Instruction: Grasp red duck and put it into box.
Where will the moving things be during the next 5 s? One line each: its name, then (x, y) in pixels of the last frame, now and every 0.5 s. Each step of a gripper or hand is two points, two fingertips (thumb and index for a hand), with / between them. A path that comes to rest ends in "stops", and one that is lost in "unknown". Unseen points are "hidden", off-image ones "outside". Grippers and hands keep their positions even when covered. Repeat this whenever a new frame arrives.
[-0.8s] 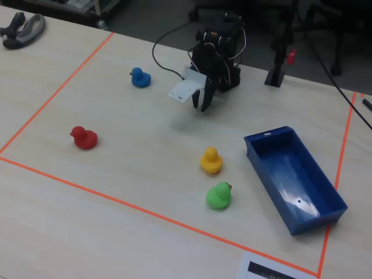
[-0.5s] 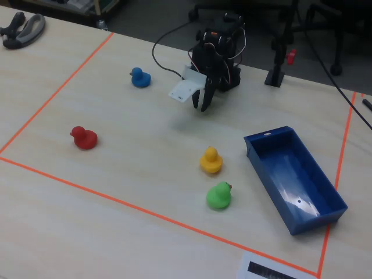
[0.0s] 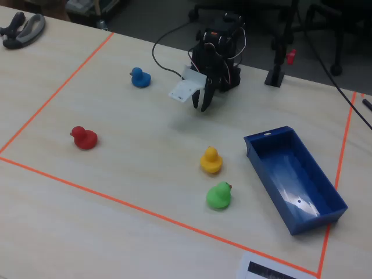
human hand: outside outside outside outside outside outside outside outside (366, 163)/(370, 176) (360, 168)/(367, 181) (356, 169)/(362, 183)
gripper: (198, 109)/(201, 111) (198, 109)/(201, 111) (198, 110)/(201, 111) (198, 110)/(199, 110) (141, 83)/(149, 90) (88, 68)/(98, 82) (84, 95)/(96, 109) (70, 110)/(79, 125) (71, 128)/(80, 143) (73, 134)/(81, 149) (71, 136)/(75, 144)

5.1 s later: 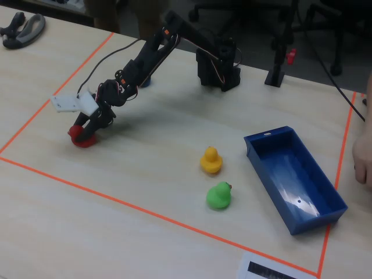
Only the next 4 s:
red duck: (83, 136) (159, 133) (236, 129) (312, 126) (303, 148) (294, 169) (292, 173) stops
gripper: (71, 135)/(72, 139) (83, 125)/(83, 127) (220, 139)/(222, 141) (305, 135)/(309, 136) (292, 168)/(308, 171) (266, 149)/(269, 150) (202, 113)/(202, 113) (196, 116)/(196, 116) (200, 110)/(200, 110)

